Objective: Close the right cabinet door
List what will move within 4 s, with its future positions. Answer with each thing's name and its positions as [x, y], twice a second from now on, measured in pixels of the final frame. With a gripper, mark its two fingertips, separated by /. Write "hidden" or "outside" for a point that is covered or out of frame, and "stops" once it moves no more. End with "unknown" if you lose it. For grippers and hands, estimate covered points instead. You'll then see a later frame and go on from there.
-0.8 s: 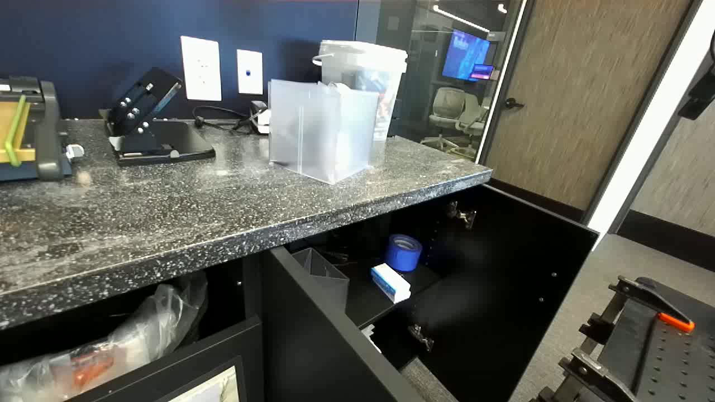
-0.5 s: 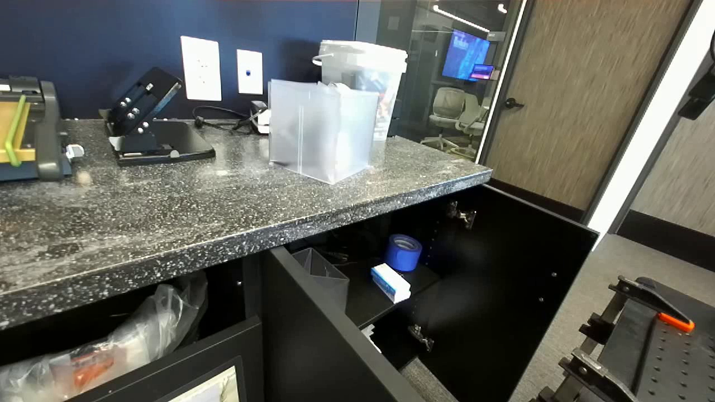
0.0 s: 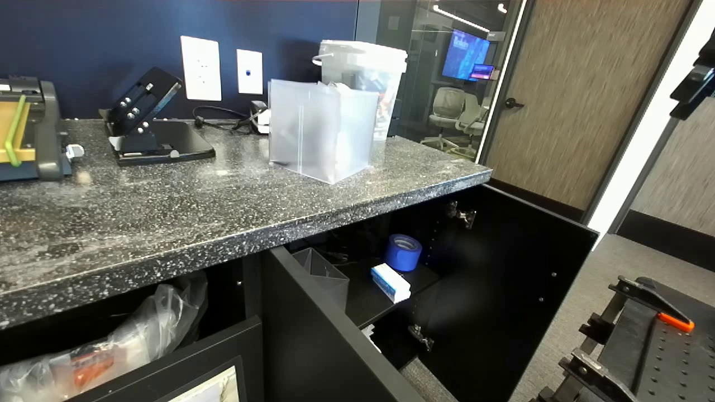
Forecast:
black cabinet door: [508, 297] [508, 297] [508, 297] [508, 297] [493, 298] [457, 293] [429, 280] stops
gripper: [678, 116]/[679, 101] [637, 146]/[613, 142] [593, 189]/[562, 192] [589, 217]/[557, 225] [573, 244]/[545, 254] [525, 254]/[499, 263] [479, 242]/[453, 245] [472, 248]/[447, 252] [549, 269]/[531, 279]

